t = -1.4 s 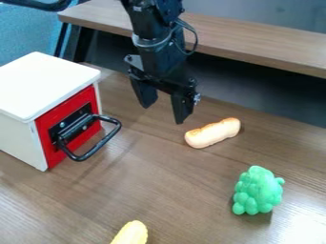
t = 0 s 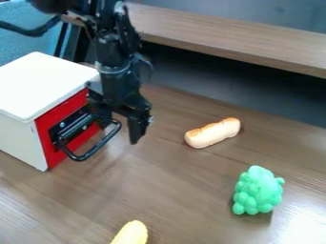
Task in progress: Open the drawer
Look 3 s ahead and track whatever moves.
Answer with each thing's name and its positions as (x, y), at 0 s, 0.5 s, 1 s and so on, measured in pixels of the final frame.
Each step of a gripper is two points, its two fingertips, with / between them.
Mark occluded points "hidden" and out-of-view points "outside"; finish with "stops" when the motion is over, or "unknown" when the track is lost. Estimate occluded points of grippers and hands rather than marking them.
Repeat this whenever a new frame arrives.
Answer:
red-fronted wooden drawer with black handle: (48, 117) (48, 117) (48, 117) (64, 123) (80, 129) (94, 134) (97, 135)
black robot gripper: (104, 127)/(134, 143) (95, 136)/(124, 152) (94, 153)/(122, 169) (116, 162)/(144, 178) (135, 169)/(163, 187) (150, 176)/(177, 195) (141, 147)/(169, 165)

